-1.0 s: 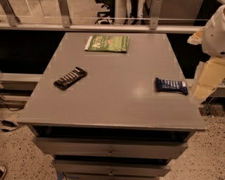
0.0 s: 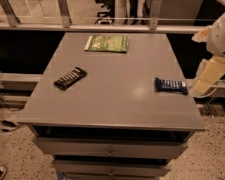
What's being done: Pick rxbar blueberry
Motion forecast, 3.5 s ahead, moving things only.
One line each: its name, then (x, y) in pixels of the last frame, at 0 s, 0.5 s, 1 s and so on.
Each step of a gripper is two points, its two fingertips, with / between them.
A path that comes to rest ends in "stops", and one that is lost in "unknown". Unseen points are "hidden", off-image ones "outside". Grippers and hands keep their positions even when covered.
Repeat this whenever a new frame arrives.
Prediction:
blue snack bar: (172, 86) (172, 86) (172, 86) (172, 86) (172, 86) (172, 86) (170, 81) (168, 76)
robot gripper: (193, 94)/(192, 38) (183, 88)/(186, 43) (178, 91)/(182, 51) (175, 95)/(177, 60) (172, 94)/(173, 70) (169, 92)/(170, 78) (167, 84)/(168, 73) (165, 78)/(165, 68)

